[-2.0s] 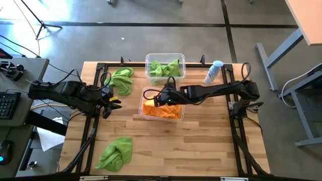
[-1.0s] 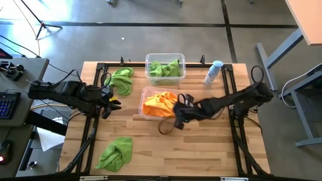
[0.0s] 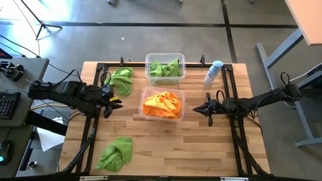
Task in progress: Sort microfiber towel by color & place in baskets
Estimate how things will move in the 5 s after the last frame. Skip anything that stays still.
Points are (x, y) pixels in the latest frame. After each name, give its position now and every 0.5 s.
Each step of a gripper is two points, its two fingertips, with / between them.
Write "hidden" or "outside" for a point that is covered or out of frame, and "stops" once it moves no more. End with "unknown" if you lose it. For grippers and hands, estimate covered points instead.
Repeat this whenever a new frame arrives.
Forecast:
green microfiber towel: (116, 154) (116, 154) (116, 154) (116, 155) (115, 156) (112, 158) (110, 161) (114, 148) (123, 124) (138, 100) (156, 74)
robot's left gripper: (122, 102)/(123, 106) (125, 106)/(126, 109) (125, 131)/(126, 133) (124, 145)/(124, 147) (117, 147)/(119, 153) (111, 154)/(113, 160) (111, 155)/(113, 161) (111, 156)/(111, 156) (119, 129)/(119, 129) (133, 83)/(133, 83) (155, 56)/(155, 56)
robot's right gripper: (192, 110)/(192, 110) (197, 108)/(197, 108) (198, 109)/(198, 109) (198, 111)/(198, 111) (199, 112)/(199, 112) (200, 109)/(200, 109) (203, 110)/(203, 110) stops

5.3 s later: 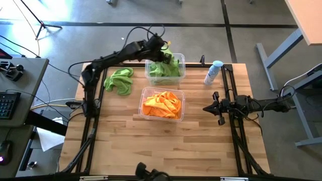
green microfiber towel: (167, 59) (168, 62) (169, 64) stops
green microfiber towel: (120, 81) (120, 81) (120, 81) (120, 81) (120, 81) (120, 81) (120, 81) (120, 81) (120, 81) (122, 78) (131, 71)
robot's left gripper: (162, 57)/(162, 57) (165, 69)/(165, 69) (167, 71)/(168, 71) (166, 68)/(169, 68) (151, 60)/(154, 62) (129, 64)/(133, 65) (114, 71)/(118, 71) (113, 78)/(118, 78) (113, 80)/(117, 80) (120, 75)/(120, 75) (121, 56)/(121, 56)

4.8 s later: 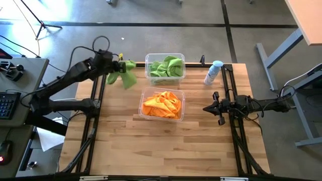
green microfiber towel: (123, 73) (142, 69) (161, 64) (165, 66) stops
robot's left gripper: (120, 65)/(120, 65) (131, 43)/(131, 43) (163, 39)/(163, 39) (156, 52)/(156, 52) (166, 67)/(166, 67) (167, 73)/(167, 73) (168, 75)/(169, 75) (167, 72)/(170, 73) (166, 63)/(168, 64) (169, 74)/(169, 74) (162, 90)/(162, 90)

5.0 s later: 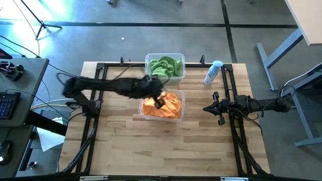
robot's left gripper: (162, 90)/(162, 90) (144, 105)/(144, 105) (130, 111)/(130, 111) (126, 111)/(126, 111) (127, 107)/(127, 107) stops

